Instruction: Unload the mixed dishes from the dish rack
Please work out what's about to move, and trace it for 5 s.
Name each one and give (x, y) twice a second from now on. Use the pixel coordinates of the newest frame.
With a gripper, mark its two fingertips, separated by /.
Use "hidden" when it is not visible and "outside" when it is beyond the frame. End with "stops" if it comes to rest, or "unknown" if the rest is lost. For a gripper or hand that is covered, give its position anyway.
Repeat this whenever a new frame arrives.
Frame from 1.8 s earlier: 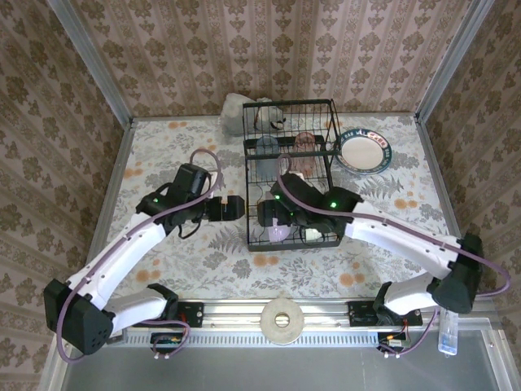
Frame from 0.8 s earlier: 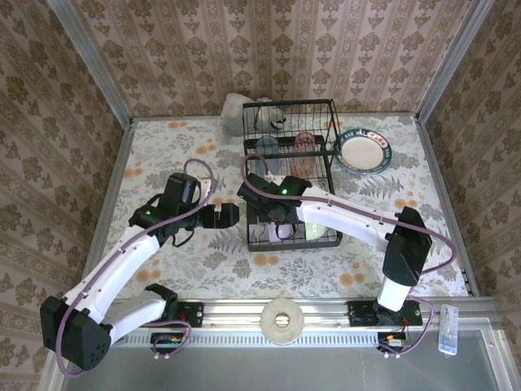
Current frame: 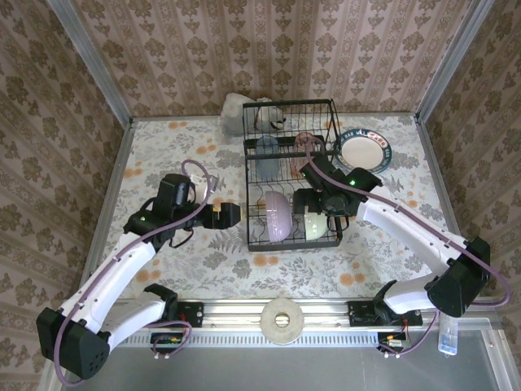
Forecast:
robot's right gripper: (302, 205)/(334, 206) (299, 209)/(329, 210) (297, 209)/(326, 209) (299, 210)/(325, 210) (295, 211)/(324, 212) (297, 210)/(322, 211) (298, 210)/(323, 211) (300, 212)/(323, 211) (301, 212)/(324, 210) (303, 211)/(326, 208) (302, 205)/(325, 203)

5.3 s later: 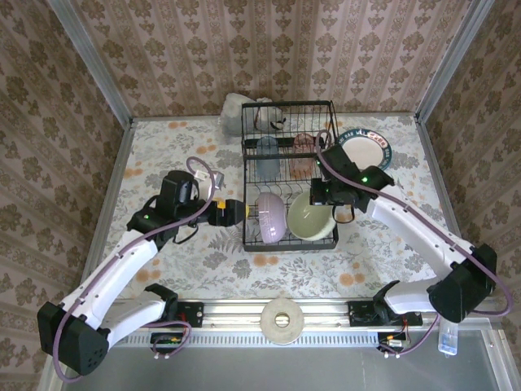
light green bowl: (311, 215) (311, 216) (312, 217) (312, 218) (317, 212) (322, 206) (324, 203) (324, 207) (323, 210) stops
robot's left gripper: (227, 204)/(248, 207) (226, 202)/(248, 205) (226, 202)/(247, 205) (225, 202)/(247, 206) (224, 203)/(246, 207) (223, 203)/(246, 207) (224, 200)/(246, 205) (255, 190)/(275, 199) (283, 197)/(306, 209) (291, 196)/(309, 206) (302, 201)/(303, 201)
robot's right gripper: (317, 193)/(317, 193) (323, 197)/(334, 197) (327, 216)/(341, 218) (330, 219)/(338, 219) (335, 216)/(336, 216) (343, 208)/(344, 209) (356, 202)/(357, 202) (352, 207)/(352, 207) (347, 210)/(348, 211) (348, 215)/(349, 215) (348, 216)/(349, 216)

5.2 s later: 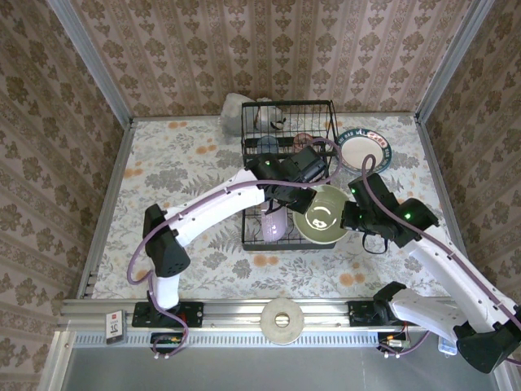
light green bowl: (322, 214) (303, 205) (226, 186) (205, 179) (205, 174) (209, 167) (213, 160) stops
robot's left gripper: (301, 200)/(302, 201) (290, 191)/(291, 192) (206, 172)/(207, 172) (173, 194)/(174, 193) (185, 177)/(185, 177) (188, 169)/(189, 169) (195, 165)/(195, 164) (190, 164)/(202, 158) (176, 163)/(195, 153) (236, 186)/(249, 185) (263, 200)/(271, 198)
robot's right gripper: (348, 215)/(349, 215) (328, 199)/(358, 203) (327, 197)/(353, 198) (320, 193)/(346, 195) (314, 204)/(339, 207) (314, 209)/(338, 214) (318, 215)/(343, 222) (318, 216)/(344, 224) (317, 217)/(343, 223) (321, 215)/(347, 219) (325, 211)/(349, 216)

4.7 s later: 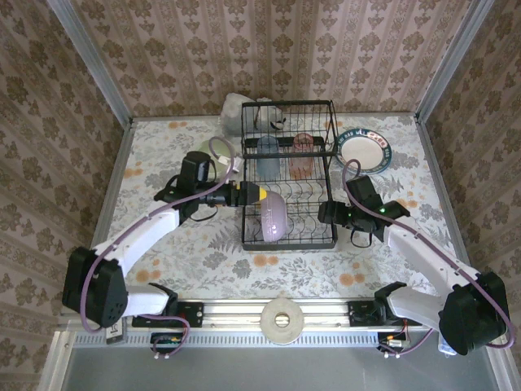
lilac bowl: (274, 216) (274, 216) (274, 216) (274, 216) (275, 215) (276, 215) (277, 214) (279, 213) (283, 209) (285, 209) (294, 211)
robot's left gripper: (257, 194)/(266, 193) (265, 203)/(273, 200) (269, 208)/(273, 205) (273, 208)/(274, 206) (274, 208)/(275, 207) (277, 207)/(277, 206) (277, 214)/(277, 214) (280, 215)/(280, 215) (284, 212)/(284, 212) (284, 207)/(284, 207) (290, 215)/(290, 215)
robot's right gripper: (324, 213)/(350, 218) (325, 212)/(348, 216) (326, 212)/(343, 215) (329, 213)/(340, 214) (331, 214)/(334, 214) (333, 213)/(333, 213) stops

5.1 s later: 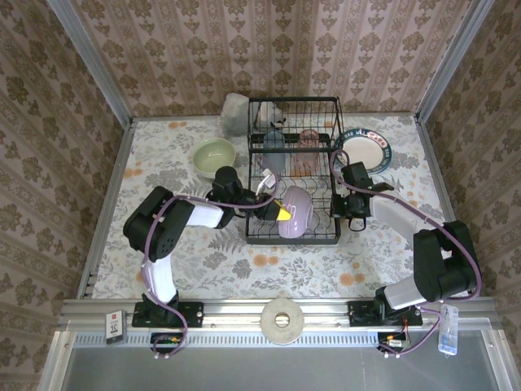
lilac bowl: (296, 212) (301, 200) (301, 190) (291, 190) (287, 198) (293, 203) (294, 205) (297, 206) (300, 208) (309, 208) (307, 206)
robot's left gripper: (292, 216)/(292, 216) (297, 206)/(297, 206) (299, 198)/(299, 198) (289, 217)/(289, 218) (282, 222)/(281, 224) (282, 225)/(281, 226) (284, 226)/(283, 227) (285, 226)/(284, 227) (295, 214)/(286, 230) (295, 180)/(297, 217) (254, 174)/(283, 191)
robot's right gripper: (335, 211)/(335, 211) (334, 211)/(334, 211) (333, 212)/(333, 212) (328, 209)/(335, 210) (327, 197)/(346, 200) (315, 198)/(333, 195) (316, 202)/(329, 200) (316, 206)/(323, 205) (320, 206)/(321, 206) (331, 206)/(333, 206) (332, 202)/(334, 203)

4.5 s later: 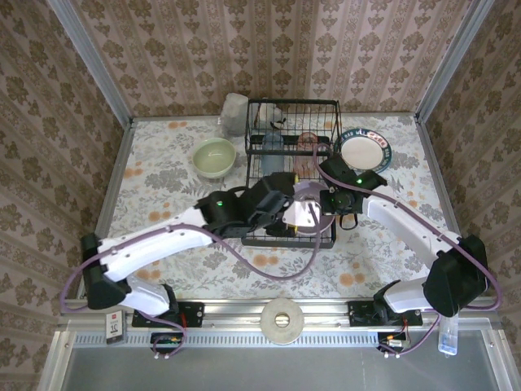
lilac bowl: (309, 208) (307, 206) (304, 204) (301, 202) (292, 198) (283, 194) (268, 188) (231, 173) (203, 157) (209, 146) (212, 149)
robot's left gripper: (295, 181)/(297, 218) (254, 173)/(283, 191) (266, 193)/(287, 197) (272, 197)/(285, 198) (277, 197)/(278, 197) (269, 200)/(271, 200) (245, 187)/(246, 187) (166, 184)/(167, 183) (183, 165)/(184, 165) (192, 154)/(193, 154) (194, 157)/(195, 156)
robot's right gripper: (331, 206)/(332, 206) (332, 202)/(334, 203) (325, 205)/(326, 205) (323, 204)/(325, 204) (321, 202)/(323, 203) (313, 194)/(328, 197) (303, 188)/(331, 189) (314, 196)/(341, 194) (299, 205)/(324, 195) (296, 207)/(319, 196) (293, 206)/(317, 195)

